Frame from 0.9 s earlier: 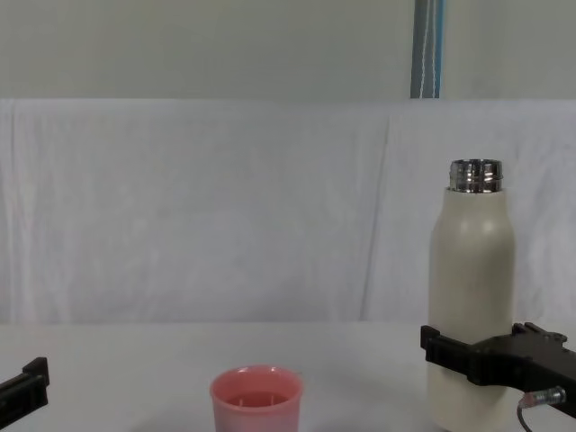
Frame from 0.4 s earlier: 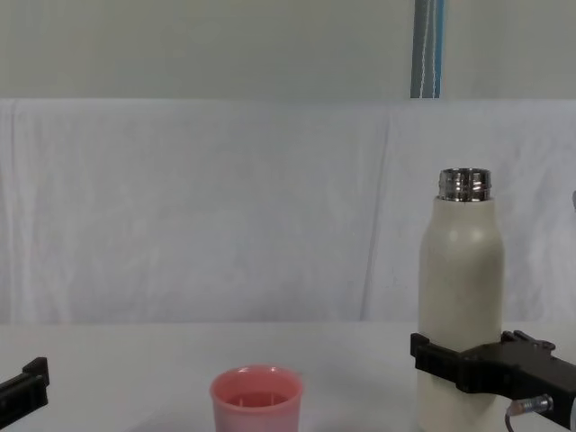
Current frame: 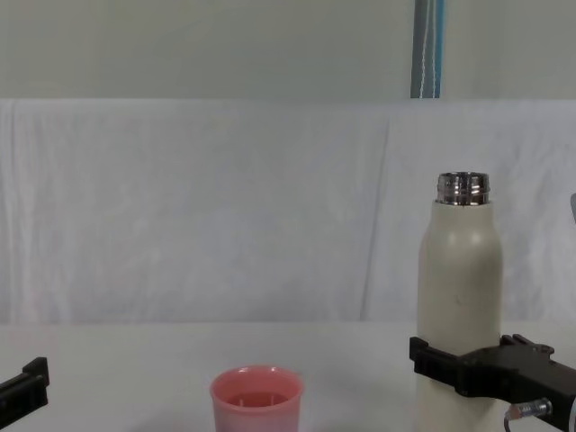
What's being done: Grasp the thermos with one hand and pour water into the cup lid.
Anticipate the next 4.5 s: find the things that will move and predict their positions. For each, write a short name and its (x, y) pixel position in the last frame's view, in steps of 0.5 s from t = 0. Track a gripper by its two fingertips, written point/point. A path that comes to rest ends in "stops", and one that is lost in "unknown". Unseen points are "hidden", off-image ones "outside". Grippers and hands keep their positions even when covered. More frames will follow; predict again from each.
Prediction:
robot's right gripper: (411, 338)/(475, 333) (412, 341)/(476, 336) (411, 341)/(478, 335) (411, 341)/(478, 335) (410, 342)/(477, 335) (407, 351)/(473, 342) (417, 358)/(484, 349) (445, 344)/(517, 335) (440, 321)/(520, 310) (424, 335)/(505, 322)

